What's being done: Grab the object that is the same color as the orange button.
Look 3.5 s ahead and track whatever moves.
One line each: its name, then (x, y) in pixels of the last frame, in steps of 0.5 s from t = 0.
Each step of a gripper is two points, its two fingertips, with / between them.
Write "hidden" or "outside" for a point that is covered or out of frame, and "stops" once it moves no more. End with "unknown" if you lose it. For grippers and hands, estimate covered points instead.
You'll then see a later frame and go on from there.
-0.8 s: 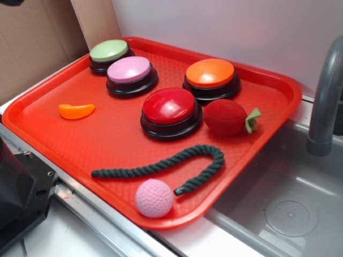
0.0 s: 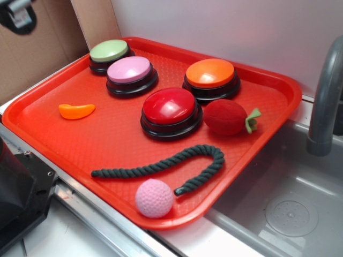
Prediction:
orange toy fruit slice: (77, 111) (77, 111) (77, 111) (76, 111) (75, 112) (73, 109) (68, 90) (63, 71)
robot's right gripper: (12, 17)/(33, 29) (50, 52)/(62, 68) (72, 80)/(81, 99) (79, 100)/(87, 119) (84, 106)/(91, 123) (85, 109)/(90, 119) (76, 98)/(83, 107) (74, 68)/(85, 75)

